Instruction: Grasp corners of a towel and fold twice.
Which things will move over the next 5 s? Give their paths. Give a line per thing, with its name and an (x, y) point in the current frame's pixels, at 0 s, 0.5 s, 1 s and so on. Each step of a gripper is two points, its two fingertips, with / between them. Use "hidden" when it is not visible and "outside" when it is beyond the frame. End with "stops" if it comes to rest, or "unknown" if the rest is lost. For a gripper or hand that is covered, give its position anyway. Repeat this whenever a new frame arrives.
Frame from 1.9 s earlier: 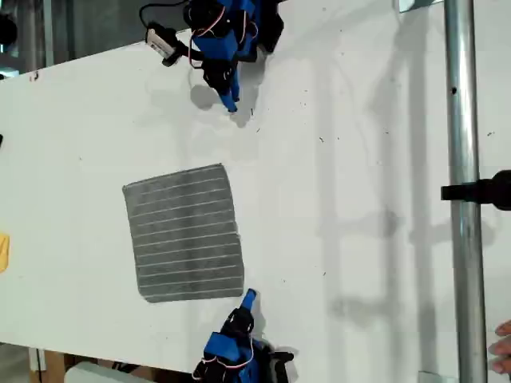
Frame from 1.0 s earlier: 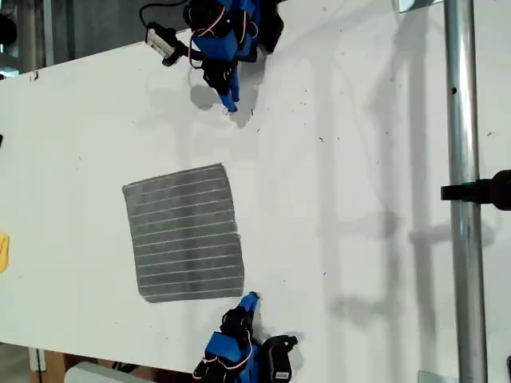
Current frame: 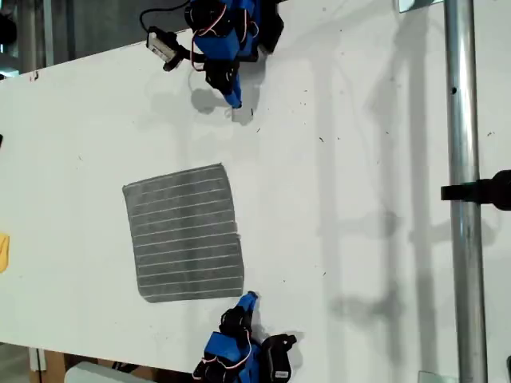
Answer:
robot's left gripper: (252, 291)/(252, 291) (251, 291)/(251, 291) (251, 291)/(251, 291) (250, 291)/(251, 291) (243, 298)/(243, 298) (230, 297)/(230, 298) (216, 296)/(216, 296) stops
robot's right gripper: (238, 101)/(238, 101) (239, 100)/(239, 101) (239, 100)/(239, 101) (239, 100)/(239, 100) (222, 116)/(222, 116) (193, 133)/(194, 134) (178, 143)/(183, 151) (181, 153)/(198, 172) (202, 163)/(218, 178) (201, 162)/(215, 176) (201, 167)/(201, 168)

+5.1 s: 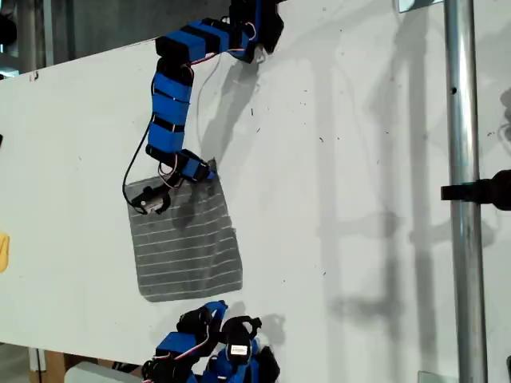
gray striped towel: (183, 235) (183, 235) (183, 235) (183, 235) (182, 235) (184, 233) (218, 226) (225, 223) (198, 220) (201, 222) (199, 219)
robot's left gripper: (220, 297)/(220, 297) (207, 288)/(208, 306) (209, 280)/(206, 301) (226, 281)/(224, 300) (231, 276)/(229, 290) (230, 273)/(230, 274) (254, 271)/(254, 271) (249, 276)/(249, 277) (188, 271)/(188, 272) (209, 273)/(209, 274) (210, 282)/(211, 296)
robot's right gripper: (201, 167)/(201, 168) (203, 169)/(203, 169) (204, 169)/(204, 169) (205, 170)/(206, 170) (205, 170)/(205, 170) (207, 169)/(207, 169) (232, 161)/(232, 161) (231, 159)/(231, 159) (169, 155)/(170, 155) (200, 158)/(200, 158) (200, 150)/(201, 153)

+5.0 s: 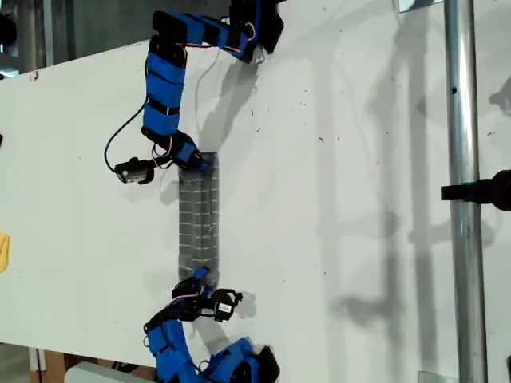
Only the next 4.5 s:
gray striped towel: (199, 219) (199, 219) (199, 219) (199, 219) (199, 219) (199, 219) (198, 204) (200, 182) (204, 170) (201, 172)
robot's left gripper: (210, 282)/(211, 296) (202, 302)/(207, 315) (239, 293)/(239, 294) (255, 290)/(255, 290) stops
robot's right gripper: (200, 150)/(201, 153) (189, 109)/(191, 137) (224, 95)/(217, 120) (218, 99)/(211, 131) (214, 136)/(209, 168) (203, 150)/(198, 180) (194, 150)/(194, 154) (199, 105)/(199, 105) (194, 152)/(194, 152) (158, 179)/(152, 208)

